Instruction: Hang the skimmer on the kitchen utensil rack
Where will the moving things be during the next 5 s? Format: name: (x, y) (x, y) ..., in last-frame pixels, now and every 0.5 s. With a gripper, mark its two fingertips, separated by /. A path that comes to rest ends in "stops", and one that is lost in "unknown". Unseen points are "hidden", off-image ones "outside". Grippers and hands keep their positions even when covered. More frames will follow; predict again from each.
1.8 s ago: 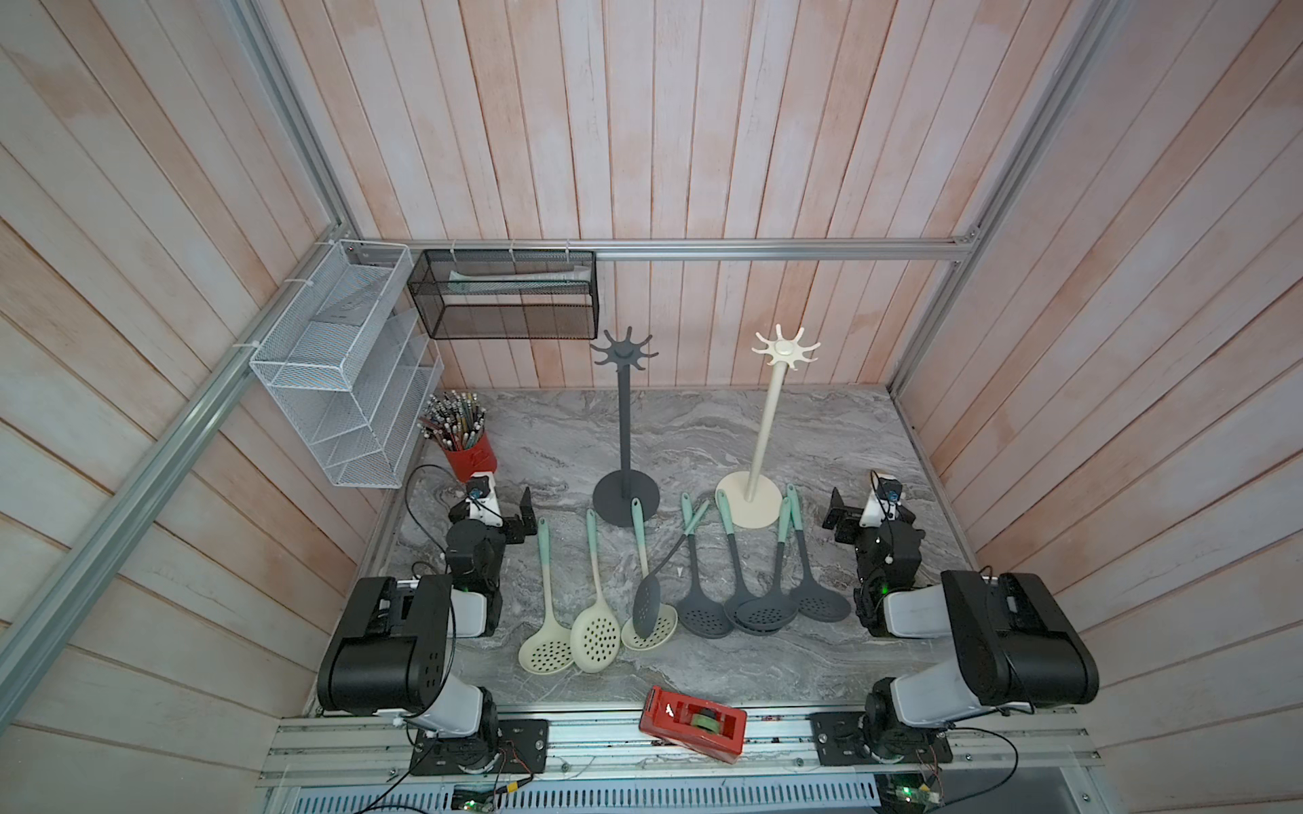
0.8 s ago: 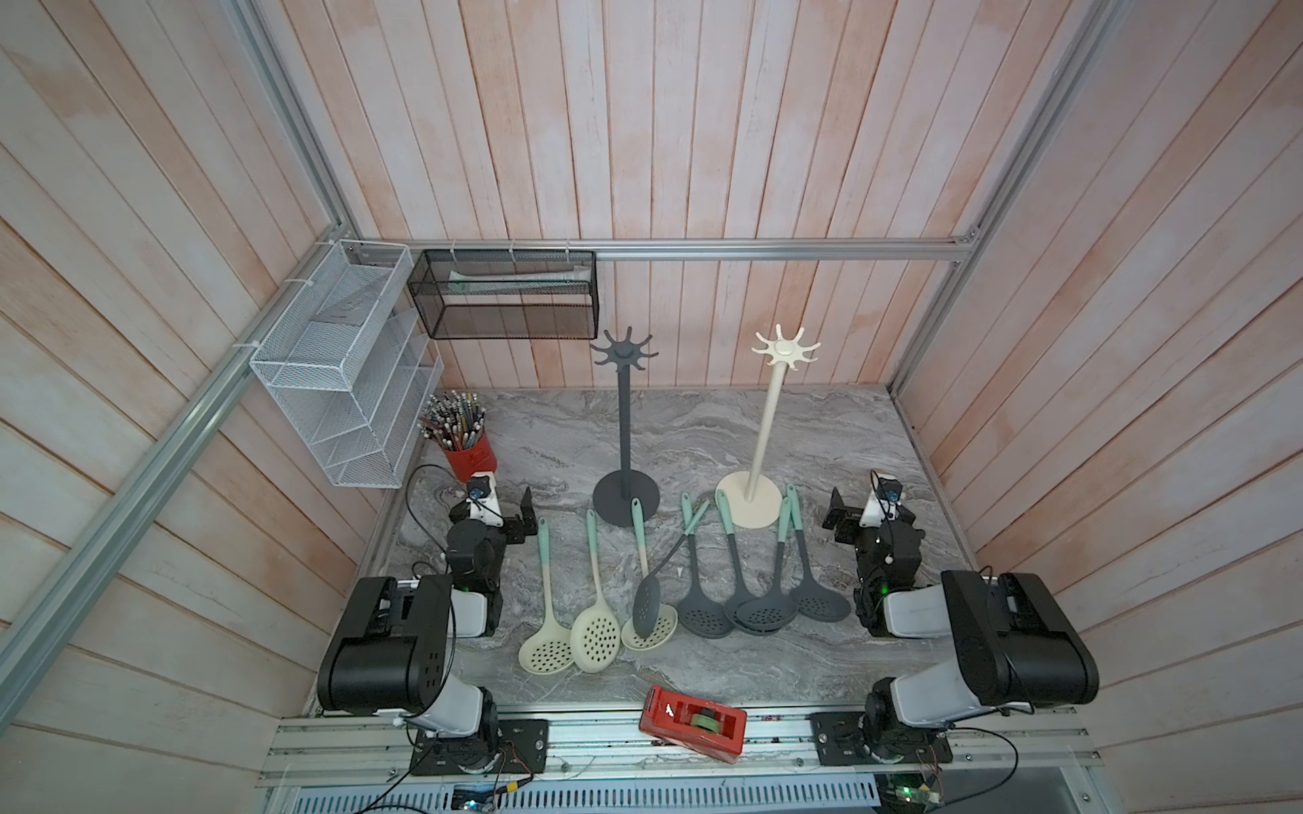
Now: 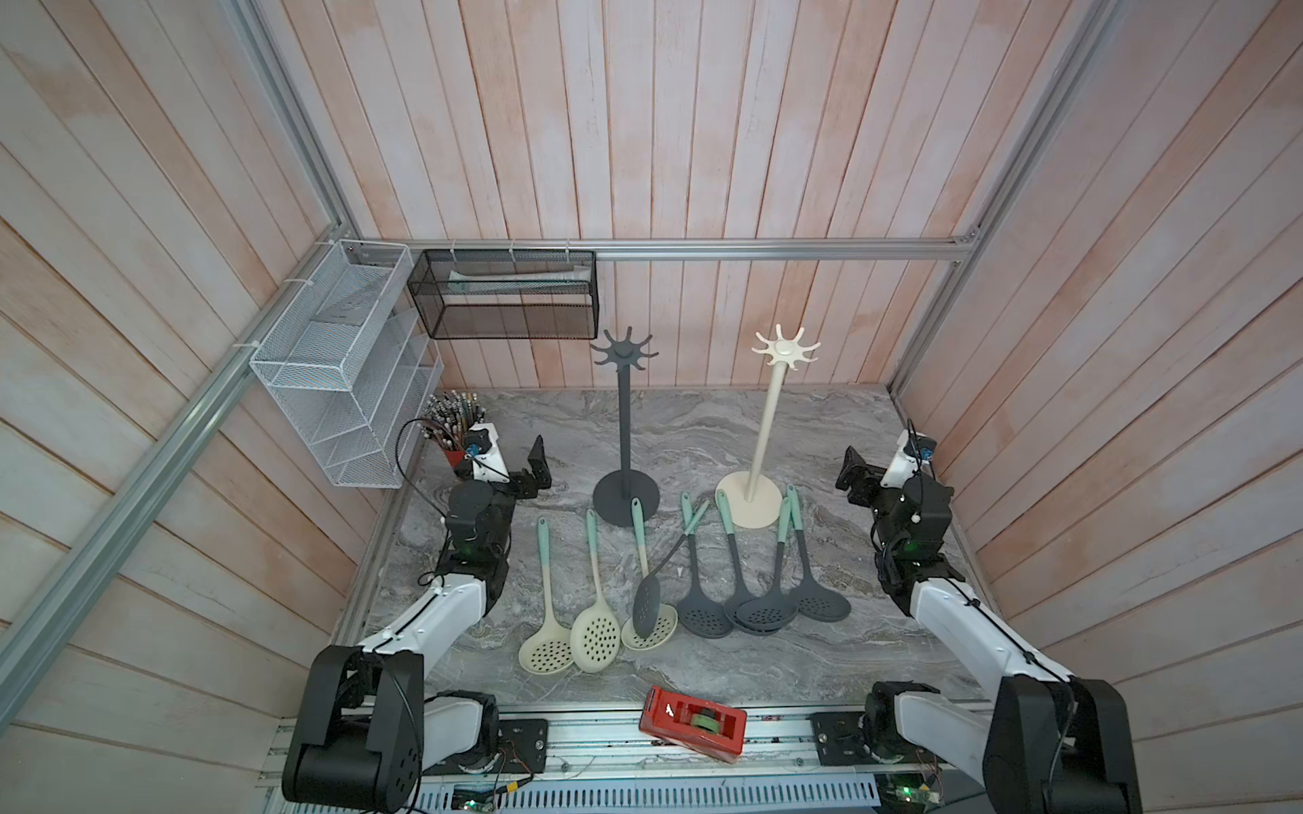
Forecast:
grey skimmer with mint handle: (810, 570) (810, 570) (810, 570) (810, 570) (810, 570) (810, 570) (817, 572) (831, 574) (853, 573) (842, 571) (841, 569)
robot's left gripper: (489, 442)/(540, 438) (489, 444)/(537, 436) (473, 449)/(523, 438) (468, 452)/(517, 439) (457, 456)/(505, 438) (452, 458)/(498, 437) (447, 461)/(490, 437) (448, 462)/(492, 438) (454, 460)/(497, 438) stops
robot's right gripper: (849, 450)/(896, 462) (815, 515)/(852, 527) (798, 532)/(829, 542) (795, 540)/(818, 547) (798, 540)/(810, 543) (795, 538)/(808, 541) (799, 539)/(805, 540) (829, 536)/(836, 538) (845, 508)/(851, 510) (832, 535)/(860, 547) (837, 550)/(861, 573)

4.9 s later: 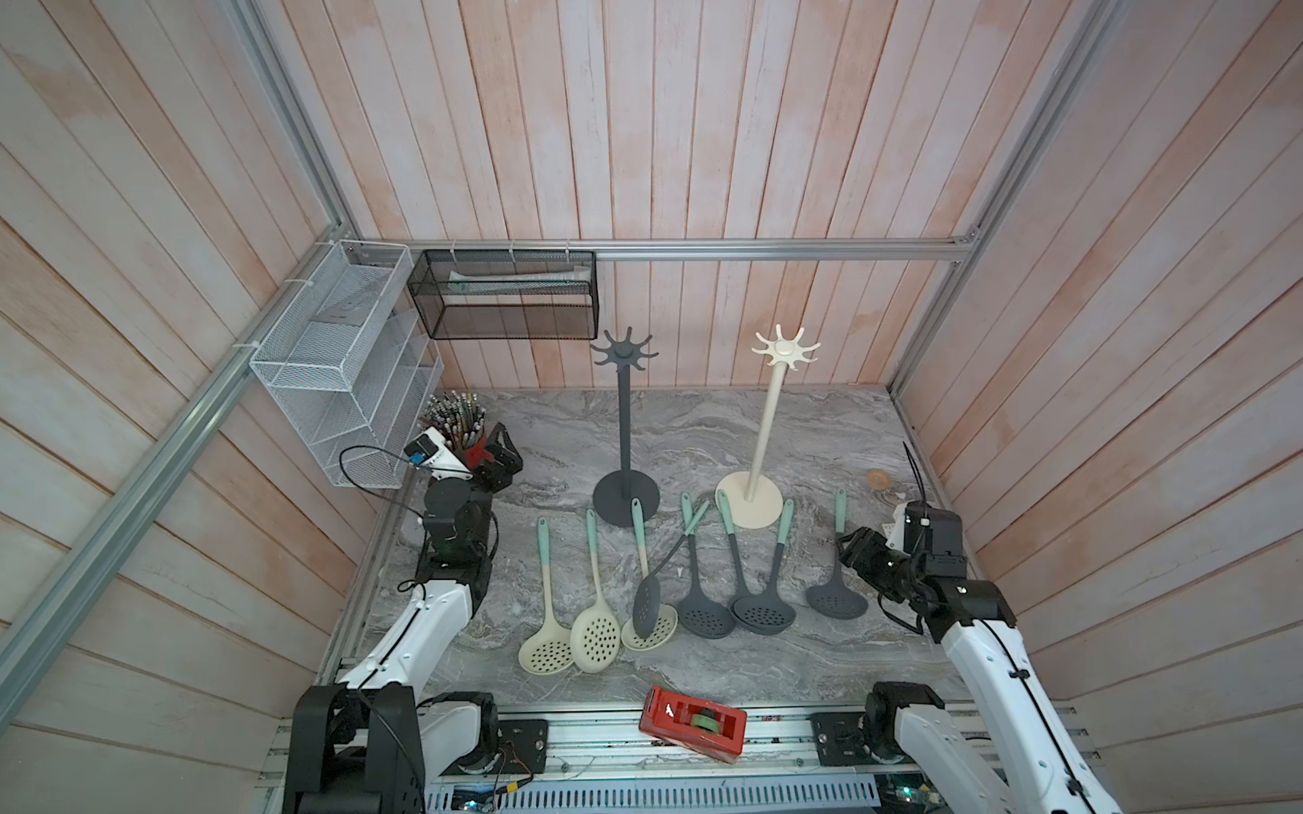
grey skimmer with mint handle: (837, 568) (847, 570) (847, 571) (845, 571) (845, 570) (856, 543) (876, 497) (902, 409) (812, 413) (717, 429) (702, 425)
robot's left gripper: (462, 451)/(501, 427) (459, 450)/(500, 429) (455, 451)/(496, 430) (452, 449)/(493, 428) (451, 449)/(492, 428) (451, 451)/(492, 429) (457, 449)/(495, 430) (462, 437)/(498, 417) (523, 394)/(559, 398) (536, 392)/(575, 399) (552, 401)/(586, 407)
robot's right gripper: (839, 542)/(864, 563) (836, 581)/(856, 609) (846, 582)/(865, 612) (839, 598)/(851, 630) (836, 598)/(846, 628) (842, 612)/(843, 616) (878, 568)/(879, 572) (919, 476)/(922, 479) (844, 455)/(846, 455) (770, 457)/(773, 456) (752, 455)/(754, 454)

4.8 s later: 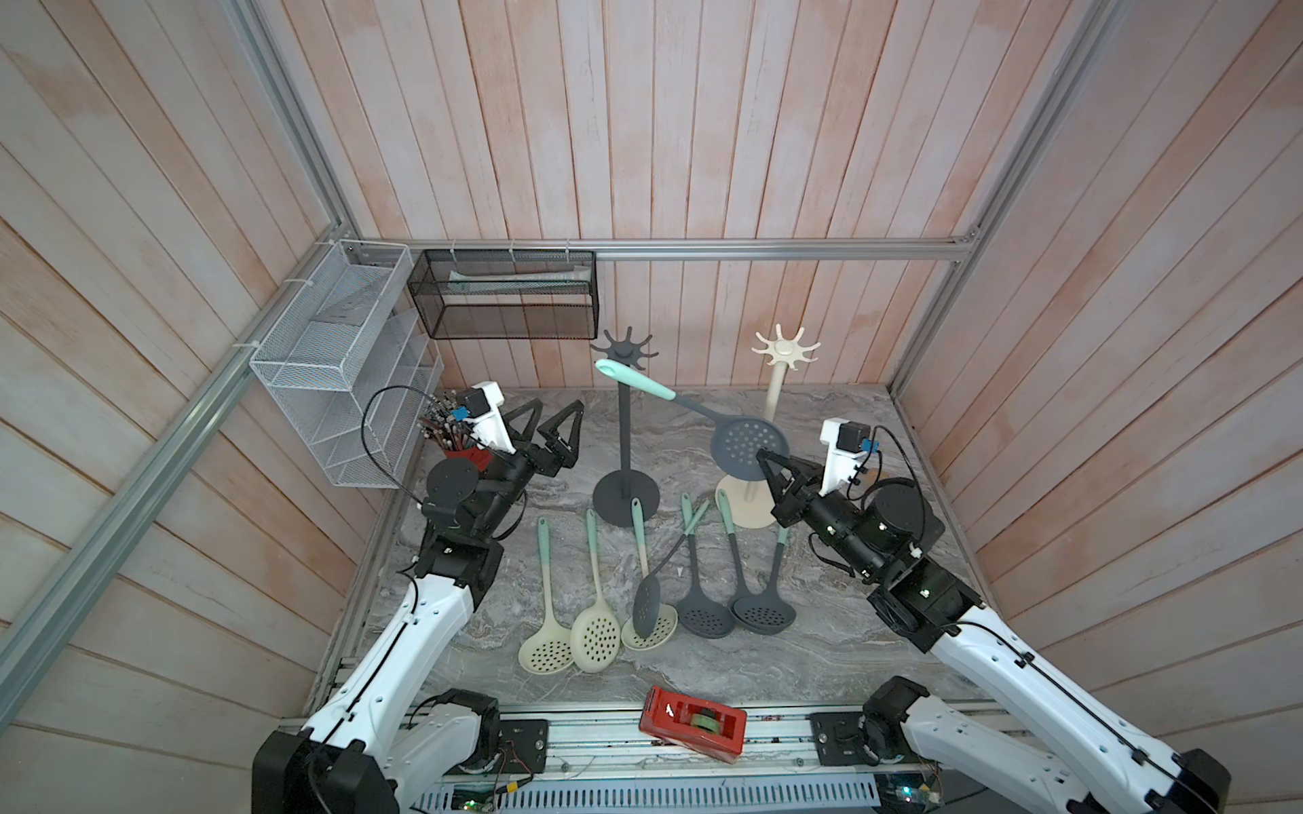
grey skimmer with mint handle: (708, 423) (697, 430) (688, 436) (679, 443) (688, 439) (710, 469) (727, 500) (739, 503) (753, 494) (762, 484) (762, 482)
robot's left gripper: (542, 401)/(581, 405) (596, 405)/(621, 423) (639, 404)/(659, 430) (649, 402)/(662, 418) (658, 402)/(659, 404) (692, 417)/(693, 419) (728, 454)/(729, 456) (736, 462)/(736, 464) (728, 441)/(739, 476) (682, 418)/(703, 453) (682, 416)/(702, 449)
robot's right gripper: (759, 452)/(762, 452) (740, 460)/(743, 460) (731, 467)/(734, 467) (727, 477)/(729, 476) (737, 480)/(751, 475) (755, 476)/(773, 461) (730, 491)/(741, 473) (723, 490)/(727, 481) (745, 473)/(746, 472) (762, 465)/(764, 464) (758, 465)/(760, 463)

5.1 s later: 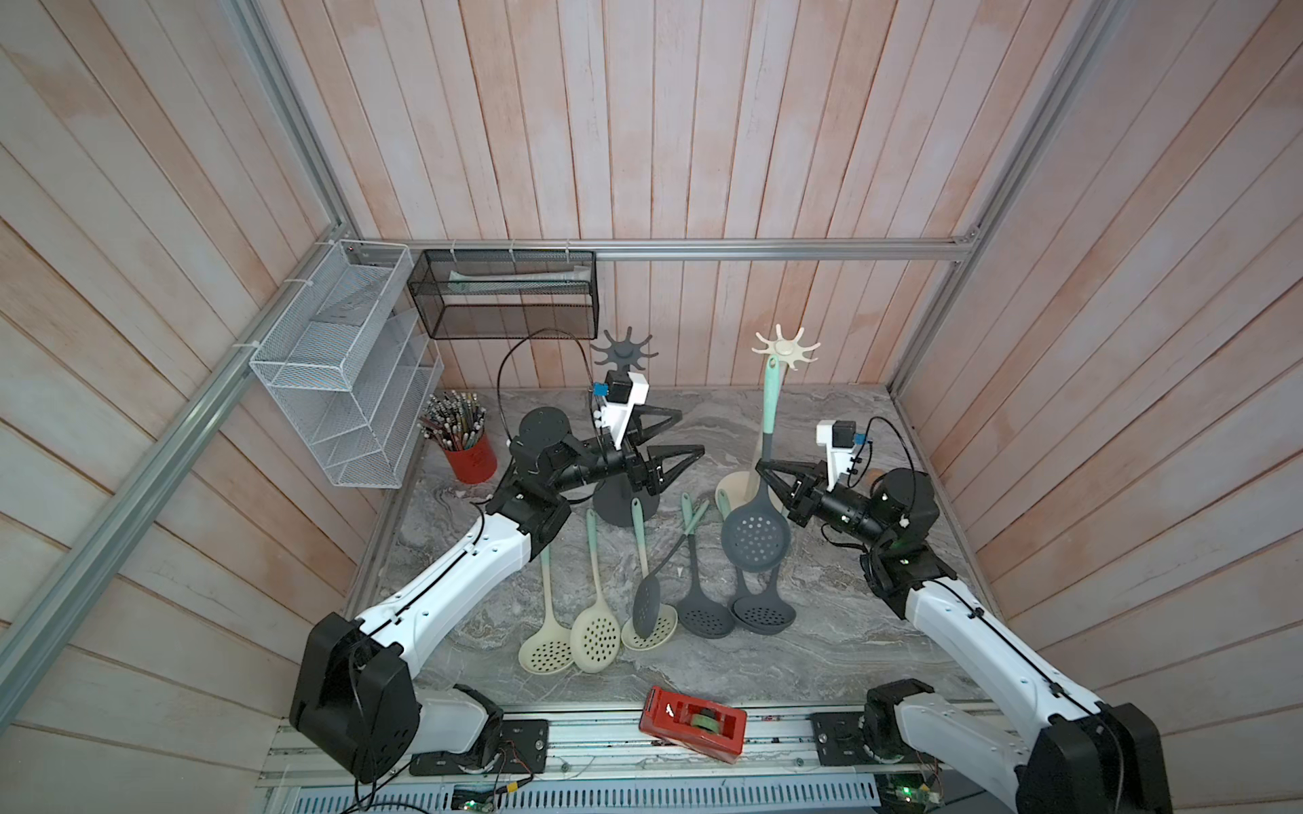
grey skimmer with mint handle: (761, 482) (757, 484) (757, 483) (757, 482) (757, 477) (756, 460) stops
robot's right gripper: (758, 465)/(759, 464) (753, 467)/(755, 466) (755, 467)/(756, 466) (757, 465)/(758, 464) (754, 464)/(756, 462) (752, 466)/(761, 462) (764, 443)/(787, 433) (805, 438)/(830, 440) (800, 524)/(811, 543) (787, 586)/(795, 604) (787, 606)/(797, 623)

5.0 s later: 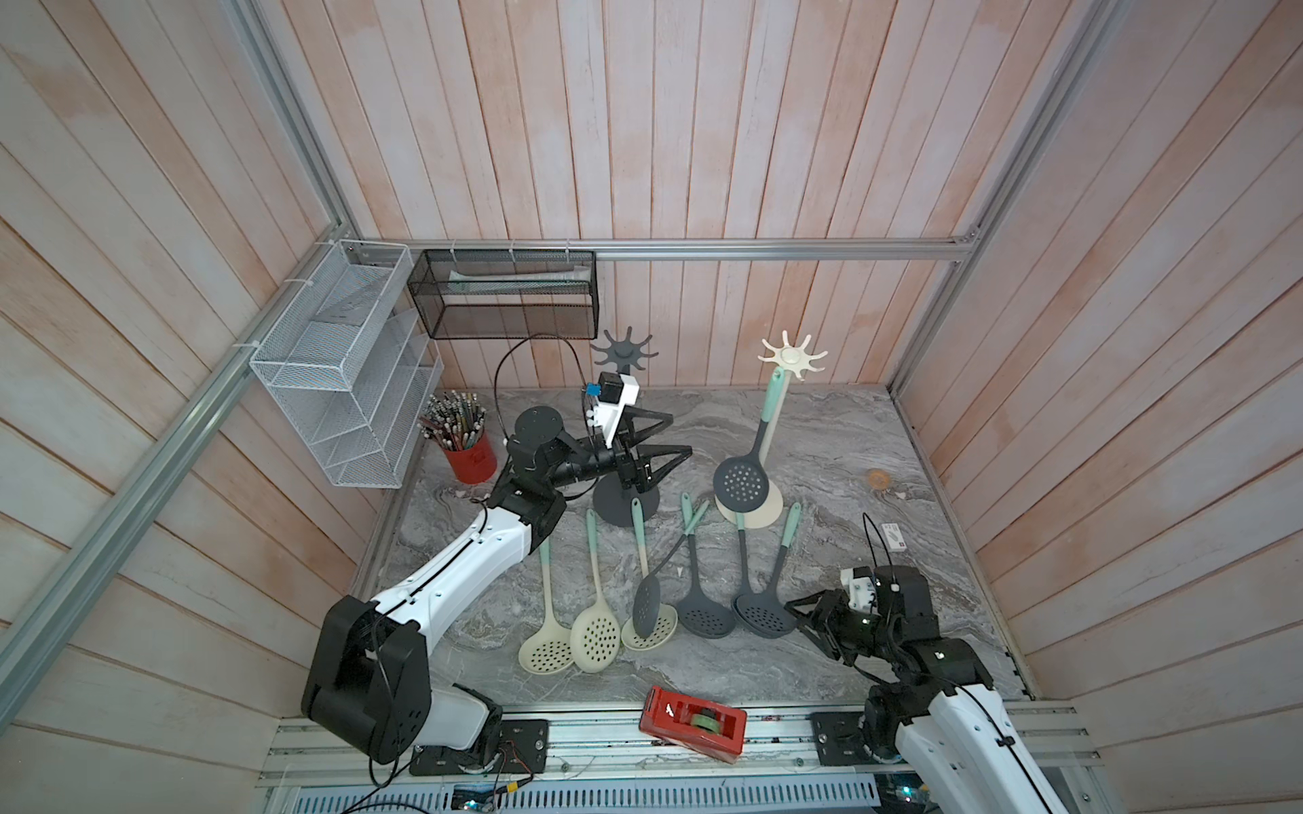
grey skimmer with mint handle: (776, 582) (772, 580) (768, 578) (766, 578) (759, 567) (766, 559) (800, 540) (838, 474) (818, 426) (742, 438) (724, 446)
robot's left gripper: (673, 419)/(690, 450) (673, 421)/(690, 451) (674, 421)/(690, 451) (673, 421)/(690, 450) (673, 421)/(690, 450) (673, 421)/(690, 450) (673, 422)/(690, 450) (673, 422)/(690, 450) (689, 398)/(705, 428) (710, 386)/(725, 413) (720, 390)/(729, 404)
robot's right gripper: (787, 606)/(797, 623) (790, 603)/(800, 620) (780, 603)/(787, 617) (773, 607)/(780, 619) (771, 607)/(775, 613) (775, 603)/(776, 607) (801, 601)/(802, 604) (855, 522)/(857, 524) (835, 480)/(838, 480) (765, 482)/(767, 482) (755, 488)/(758, 487)

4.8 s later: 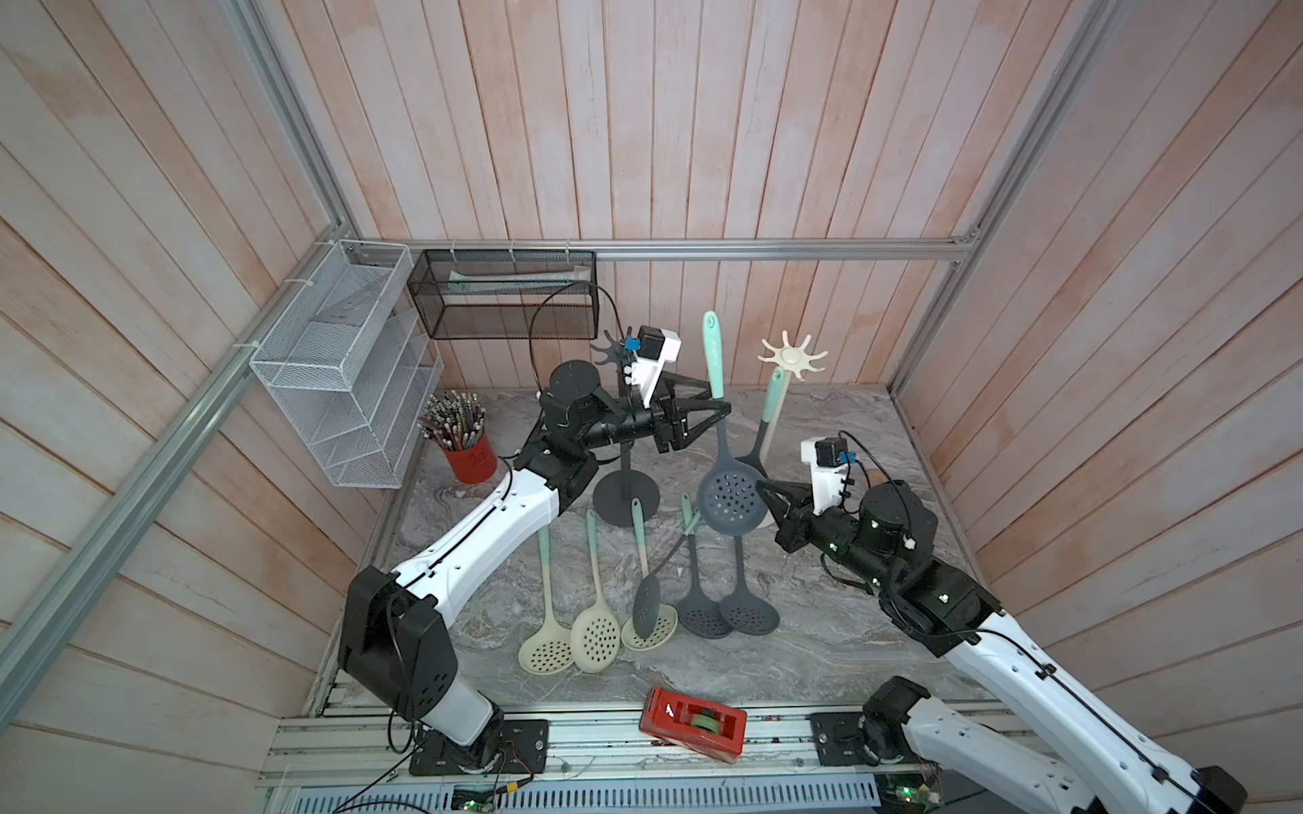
grey skimmer with mint handle: (725, 444) (723, 449) (734, 466) (743, 477) (749, 480) (746, 483) (757, 478) (778, 479) (800, 487) (802, 493) (797, 503)
robot's left gripper: (718, 388)/(730, 408) (727, 398)/(728, 399) (737, 410)/(738, 411) (752, 422)/(754, 423) (753, 425)/(754, 426) (753, 424)/(755, 425) (743, 414)/(759, 421) (693, 393)/(711, 401) (678, 388)/(695, 396) (677, 387)/(694, 395) (693, 398)/(705, 410)
robot's right gripper: (758, 484)/(760, 483) (755, 491)/(757, 490) (746, 479)/(766, 471) (735, 473)/(755, 465) (731, 465)/(748, 459) (731, 466)/(735, 465) (739, 464)/(744, 463) (796, 462)/(799, 460) (805, 476)/(807, 474) (792, 485)/(793, 483) (789, 490)/(789, 488)

